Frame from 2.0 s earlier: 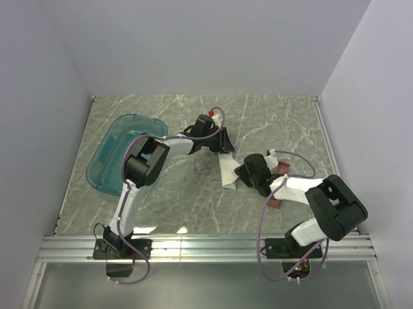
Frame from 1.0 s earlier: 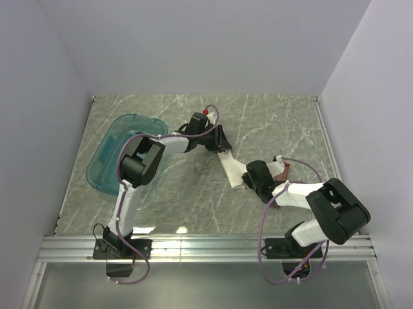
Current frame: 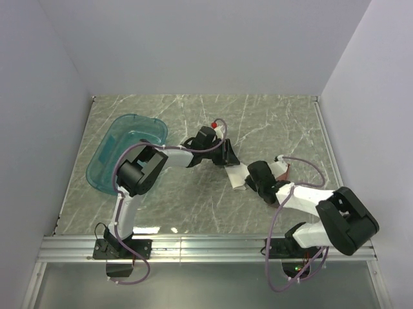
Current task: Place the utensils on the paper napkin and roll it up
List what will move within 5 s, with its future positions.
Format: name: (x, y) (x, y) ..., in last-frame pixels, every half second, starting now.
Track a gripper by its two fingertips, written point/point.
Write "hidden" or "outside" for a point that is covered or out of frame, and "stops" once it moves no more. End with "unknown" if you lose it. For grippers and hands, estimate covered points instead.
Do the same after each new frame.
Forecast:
left gripper: (239, 164)/(234, 165) (241, 162)/(235, 165) (242, 163)/(236, 165) (243, 163)/(237, 165) (243, 163)/(237, 165) (243, 163)/(237, 165) (243, 161)/(237, 164) (241, 157)/(234, 159) (228, 149)/(214, 152) (227, 165)/(215, 170) (231, 167)/(221, 171)
right gripper: (245, 178)/(247, 182) (236, 174)/(238, 177) (230, 177)/(232, 180) (226, 177)/(228, 179) (226, 184)/(228, 186) (228, 181)/(230, 184) (236, 163)/(238, 167) (234, 173)/(236, 176) stops

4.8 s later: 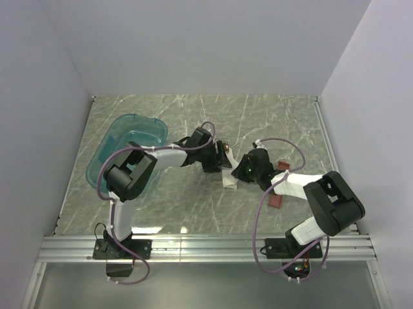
left gripper: (232, 167)/(221, 171) (230, 168)/(221, 172) (228, 170)/(222, 172) (227, 172)/(224, 174) (226, 174)/(223, 175) (225, 175)/(222, 176) (225, 174)/(221, 176) (226, 175)/(217, 178) (227, 173)/(217, 177) stops

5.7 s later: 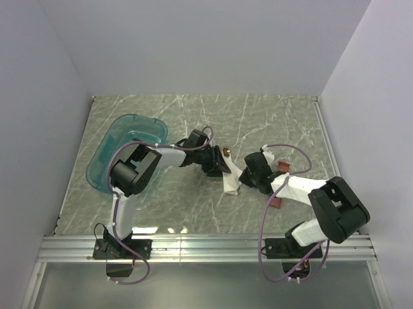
white napkin roll with gold utensils: (230, 172) (231, 172) (232, 171) (232, 170) (230, 161) (229, 153) stops
left gripper: (231, 172)/(223, 176) (230, 173)/(224, 176) (230, 173)/(226, 175) (230, 171)/(228, 172) (229, 164)/(227, 166) (228, 156)/(227, 158) (229, 156)/(228, 158) stops
right gripper: (239, 178)/(241, 182) (239, 178)/(241, 182) (239, 173)/(241, 178) (235, 166)/(239, 171) (231, 166)/(237, 171) (231, 162)/(238, 168) (230, 163)/(236, 169) (232, 159)/(237, 164) (233, 155)/(237, 160) (230, 159)/(234, 163) (228, 163)/(231, 167)

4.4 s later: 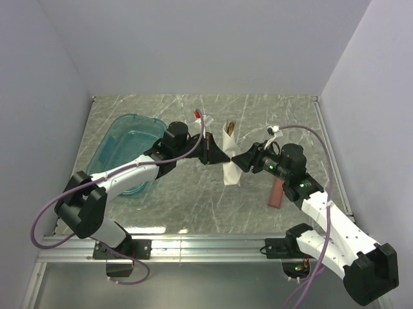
left gripper: (230, 159)/(229, 161) (230, 158)/(229, 161) (231, 159)/(230, 162) (232, 160)/(231, 162) (233, 161)/(232, 163) (235, 158)/(234, 162) (240, 154)/(239, 157) (240, 151)/(240, 154) stops
right gripper: (231, 158)/(235, 162) (228, 163)/(231, 167) (227, 165)/(229, 168) (226, 167)/(228, 170) (226, 168)/(228, 172) (228, 171)/(229, 174) (229, 169)/(230, 172) (229, 167)/(230, 171) (228, 166)/(229, 169) (227, 167)/(228, 170) (226, 169)/(227, 173)

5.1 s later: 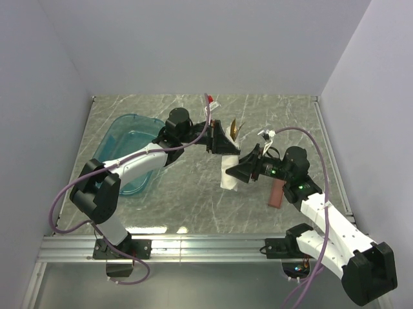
white napkin roll with gold utensils: (230, 156) (230, 156) (233, 153) (233, 145) (229, 144) (229, 140) (231, 131) (234, 134) (242, 138) (247, 140) (237, 135)
teal plastic bin: (127, 154) (127, 154) (127, 154) (127, 154) (127, 154) (127, 154) (127, 154) (141, 152) (188, 143) (213, 140) (219, 141)
left gripper: (239, 150)/(240, 154) (240, 151)/(241, 154) (242, 144)/(242, 148) (222, 131)/(221, 135) (216, 135)/(215, 138) (211, 129)/(210, 133) (174, 130)/(163, 133) (178, 149)/(167, 151) (220, 136)/(212, 137) (241, 132)/(233, 136) (229, 127)/(221, 134)
right gripper: (225, 170)/(226, 173) (226, 169)/(227, 173) (227, 166)/(228, 170) (227, 158)/(228, 161) (224, 156)/(226, 159) (223, 152)/(225, 155) (224, 143)/(226, 147) (228, 146)/(229, 149) (235, 150)/(237, 154) (240, 152)/(241, 155) (230, 143)/(231, 146)

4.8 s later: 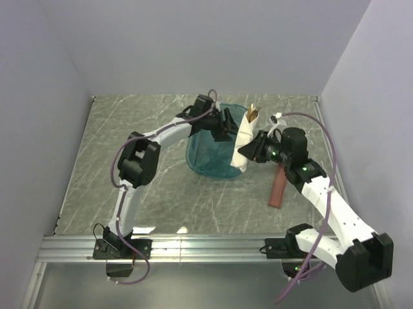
white napkin roll with gold utensils: (245, 140) (227, 129) (221, 130) (218, 135) (218, 138) stops
left gripper: (239, 133)/(232, 140) (216, 120)/(208, 126) (212, 129)/(204, 134) (212, 144)/(206, 147) (213, 151)/(208, 153) (214, 151)/(210, 153) (214, 151)/(210, 152) (215, 149)/(211, 151) (216, 150)/(211, 151) stops
right gripper: (237, 149)/(239, 152) (220, 136)/(222, 139) (215, 136)/(217, 139) (212, 141)/(214, 143) (211, 143)/(213, 145) (212, 144)/(214, 146) (213, 142)/(220, 147) (212, 141)/(222, 147) stops

